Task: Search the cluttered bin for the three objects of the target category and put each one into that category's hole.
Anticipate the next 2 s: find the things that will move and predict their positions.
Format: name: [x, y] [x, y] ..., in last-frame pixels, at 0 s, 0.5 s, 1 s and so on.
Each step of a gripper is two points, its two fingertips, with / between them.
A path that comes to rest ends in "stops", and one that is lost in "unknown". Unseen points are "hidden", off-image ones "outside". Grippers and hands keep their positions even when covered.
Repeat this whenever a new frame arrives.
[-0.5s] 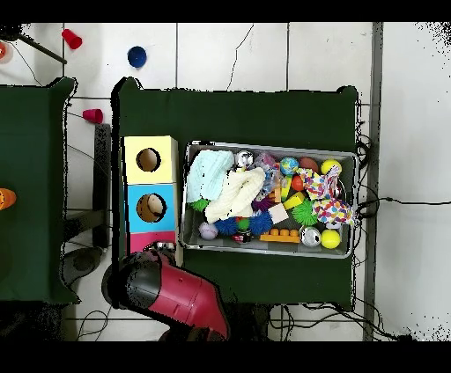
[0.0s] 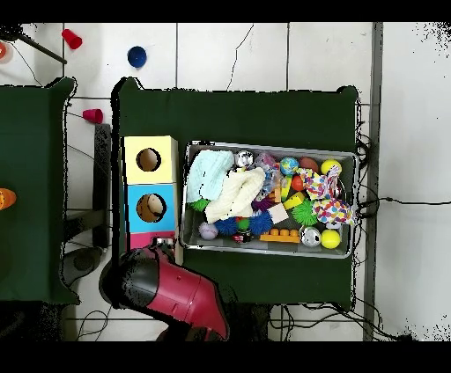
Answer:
robot gripper: [169, 243]/[154, 243] [167, 243]/[152, 242] [161, 240]/[146, 239] [156, 239]/[142, 236] [155, 234]/[142, 232]

